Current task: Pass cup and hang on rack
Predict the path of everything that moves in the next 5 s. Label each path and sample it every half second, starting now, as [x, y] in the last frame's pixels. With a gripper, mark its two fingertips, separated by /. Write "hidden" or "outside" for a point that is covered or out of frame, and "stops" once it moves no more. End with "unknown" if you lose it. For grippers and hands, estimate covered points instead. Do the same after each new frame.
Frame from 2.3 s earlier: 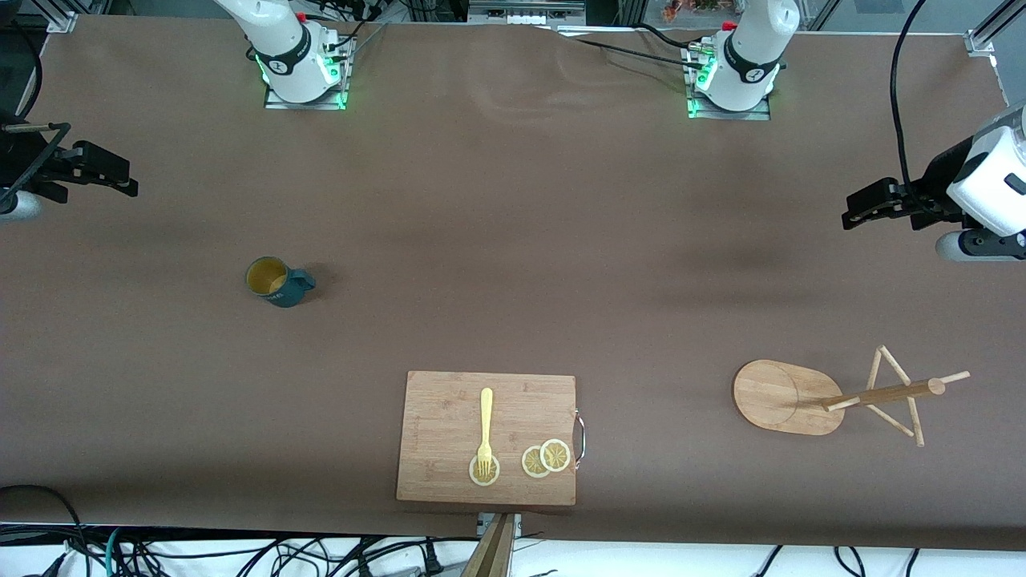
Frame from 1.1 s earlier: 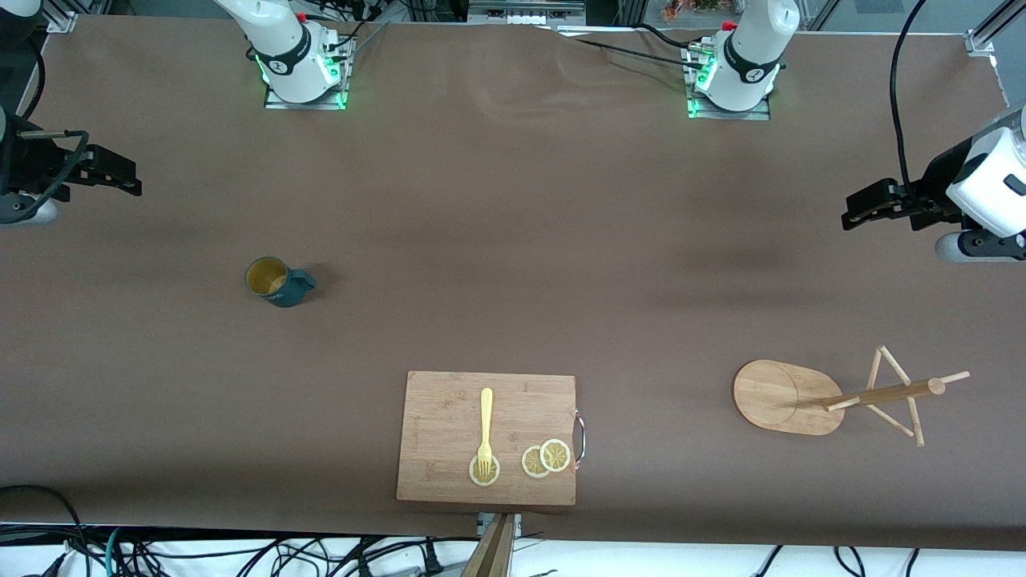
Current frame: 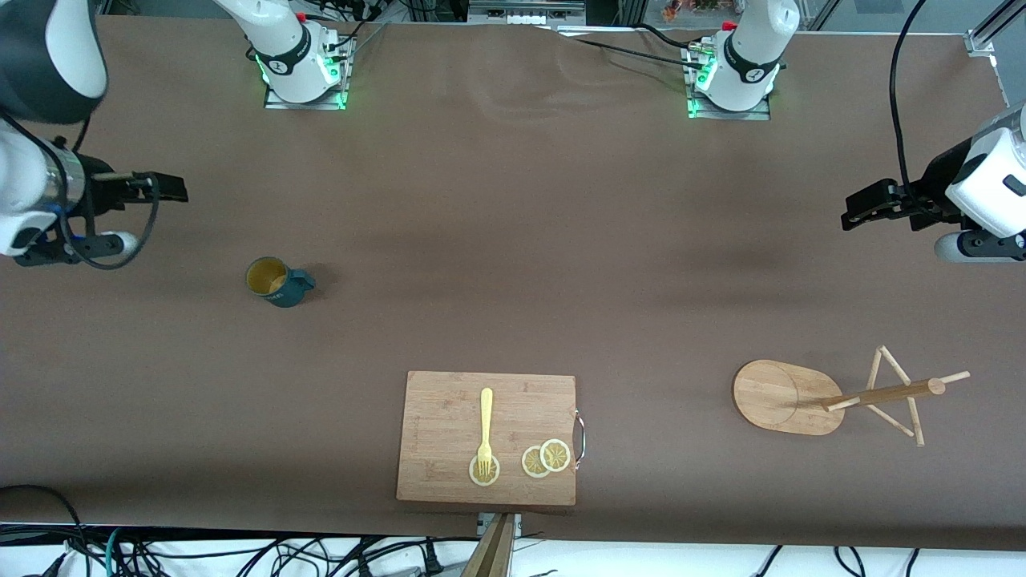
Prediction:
teal cup with yellow interior: [277, 282] [277, 282] [277, 282] [277, 282] [277, 284] [313, 282] [390, 275] [467, 267] [532, 259] [579, 252] [579, 252]
robot's left gripper: [845, 222]/[908, 223] [845, 222]/[908, 223] [845, 222]/[908, 223] [845, 223]/[907, 223] [846, 223]/[908, 223] [845, 223]/[907, 223] [844, 223]/[907, 223] [831, 228]/[891, 229] [814, 237]/[872, 238] [794, 234]/[853, 237] [782, 228]/[839, 237]
robot's right gripper: [124, 203]/[182, 196] [188, 261]/[237, 254] [209, 275]/[254, 270] [223, 277]/[261, 274] [242, 284]/[250, 284] [240, 285]/[242, 284] [295, 286]/[297, 286] [419, 266]/[421, 266] [514, 254]/[516, 255] [554, 245]/[556, 245] [554, 248]/[563, 250]

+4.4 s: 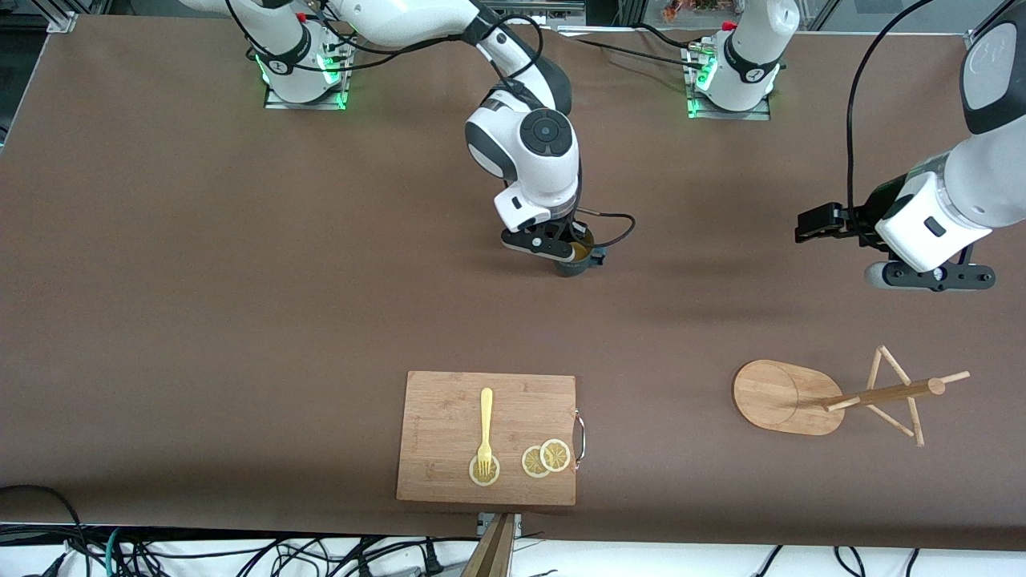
robot's left gripper: [798, 234]/[856, 238] [787, 230]/[845, 236] [776, 210]/[818, 248] [726, 201]/[732, 253] [676, 208]/[670, 256] [647, 205]/[640, 248] [624, 211]/[622, 251] [613, 226]/[617, 265] [609, 232]/[614, 270] [599, 236]/[604, 275] [590, 245]/[592, 270]
robot's right gripper: [552, 244]/[554, 244] [556, 248]/[560, 248] [528, 240]/[564, 247] [396, 240]/[451, 251] [243, 248]/[308, 252] [167, 255]/[231, 247] [109, 247]/[169, 232] [74, 226]/[135, 209] [72, 214]/[132, 201] [63, 201]/[123, 197] [68, 202]/[128, 197]

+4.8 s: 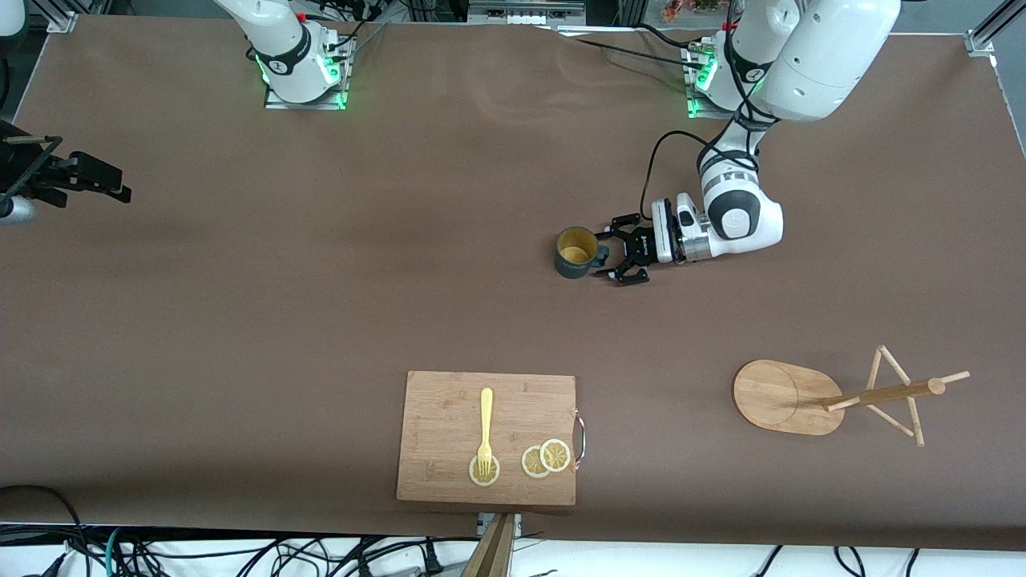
teal cup with yellow interior: [579, 252] [577, 252] [576, 252] [581, 258] [593, 269] [634, 264] [703, 264] [773, 263] [821, 266] [844, 280] [858, 302]
robot's left gripper: [593, 239]/[596, 274] [590, 245]/[593, 271] [590, 251]/[591, 266] [594, 258]/[595, 267] [606, 261]/[608, 271] [647, 244]/[648, 253] [735, 237]/[731, 244] [802, 233]/[794, 236] [833, 233]/[822, 236] [852, 250]/[841, 253] [867, 273]/[854, 276]
robot's right gripper: [67, 201]/[126, 197] [70, 203]/[130, 198] [82, 206]/[142, 200] [85, 208]/[144, 202] [91, 209]/[151, 202] [99, 210]/[159, 202] stops

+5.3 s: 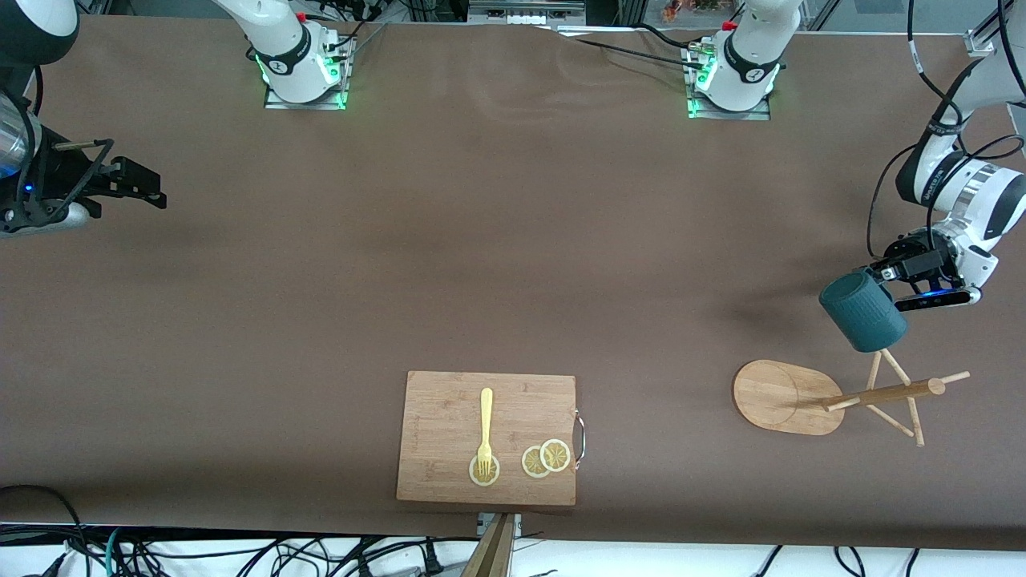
teal cup with yellow interior: [862, 309] [861, 319] [867, 327] [871, 335] [872, 347] [872, 357] stops
robot's left gripper: [869, 280]/[857, 282] [867, 289]/[855, 291] [866, 297]/[854, 299] [876, 305]/[864, 307] [879, 315]/[867, 317] [898, 315]/[857, 322] [906, 300]/[858, 309] [892, 262]/[855, 273] [904, 223]/[886, 239] [901, 194]/[919, 220] [868, 195]/[920, 222]

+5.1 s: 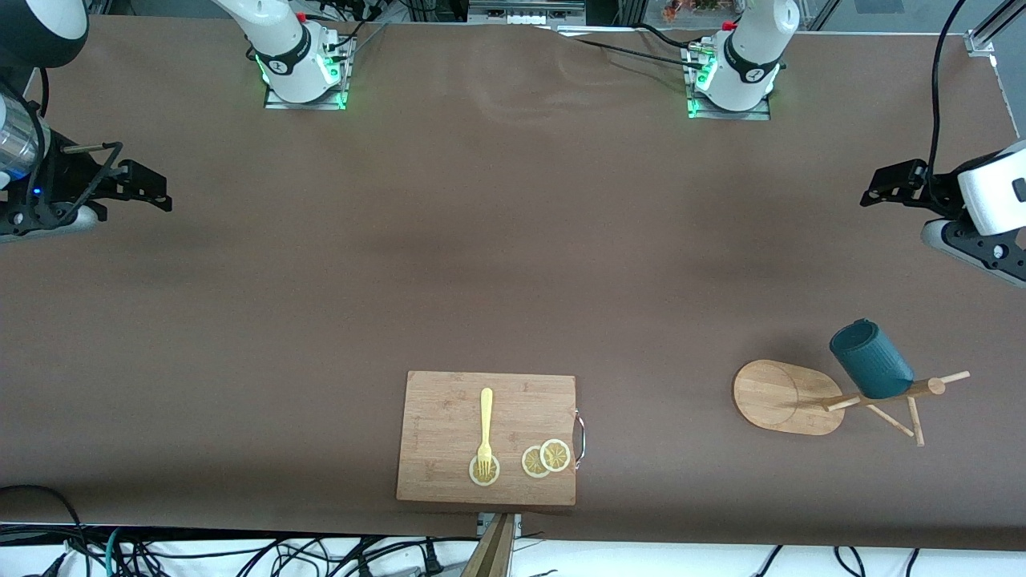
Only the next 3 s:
robot's left gripper: [866, 200]/[922, 228] [910, 189]/[979, 210] [887, 184]/[956, 189] [870, 175]/[937, 181] [876, 159]/[945, 164] stops
robot's right gripper: [107, 214]/[166, 206] [99, 214]/[159, 206] [63, 223]/[124, 219] [49, 218]/[113, 215] stops

